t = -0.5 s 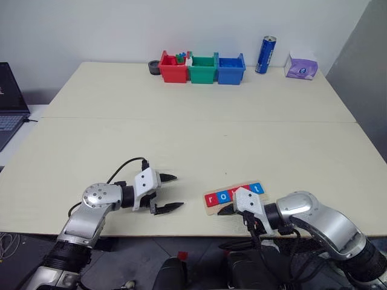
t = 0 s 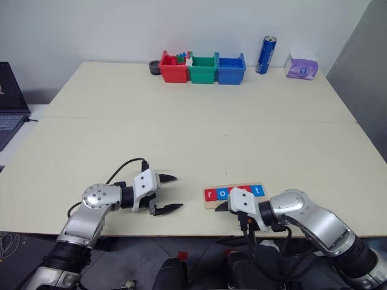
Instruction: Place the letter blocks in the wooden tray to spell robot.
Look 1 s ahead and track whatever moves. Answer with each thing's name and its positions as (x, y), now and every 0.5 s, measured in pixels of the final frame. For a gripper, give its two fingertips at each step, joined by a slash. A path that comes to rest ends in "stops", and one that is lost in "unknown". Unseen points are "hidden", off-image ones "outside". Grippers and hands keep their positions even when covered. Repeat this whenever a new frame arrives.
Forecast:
left gripper: (177, 178)/(183, 204) (179, 178)/(186, 204) (187, 182)/(190, 213)
right gripper: (215, 210)/(214, 241) (216, 198)/(215, 229) (265, 174)/(262, 204)

